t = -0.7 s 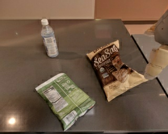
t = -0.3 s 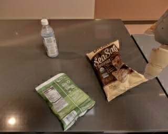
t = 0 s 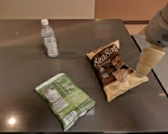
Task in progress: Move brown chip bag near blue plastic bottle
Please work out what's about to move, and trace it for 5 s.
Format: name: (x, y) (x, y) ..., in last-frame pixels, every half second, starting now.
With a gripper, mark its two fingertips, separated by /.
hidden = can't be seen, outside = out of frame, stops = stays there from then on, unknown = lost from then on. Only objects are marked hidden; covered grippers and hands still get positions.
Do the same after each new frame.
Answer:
brown chip bag: (114, 70) (114, 70) (114, 70) (114, 70) (114, 69) (113, 67) (113, 66) (108, 60) (102, 54) (96, 49) (90, 46)
robot gripper: (139, 76)/(139, 35) (126, 75)/(132, 39) (118, 75)/(127, 43) (112, 75)/(122, 47) (110, 73)/(119, 51) (110, 70)/(117, 56) (110, 66)/(115, 60) (106, 60)/(109, 56) (100, 54)/(103, 50) (94, 49)/(98, 45) (88, 46)/(92, 42)

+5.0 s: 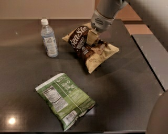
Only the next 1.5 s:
brown chip bag: (90, 46) (88, 47) (85, 48) (84, 49)
robot gripper: (88, 46)/(92, 42) (84, 46)/(89, 39) (81, 46)/(87, 36) (78, 46)/(86, 34)

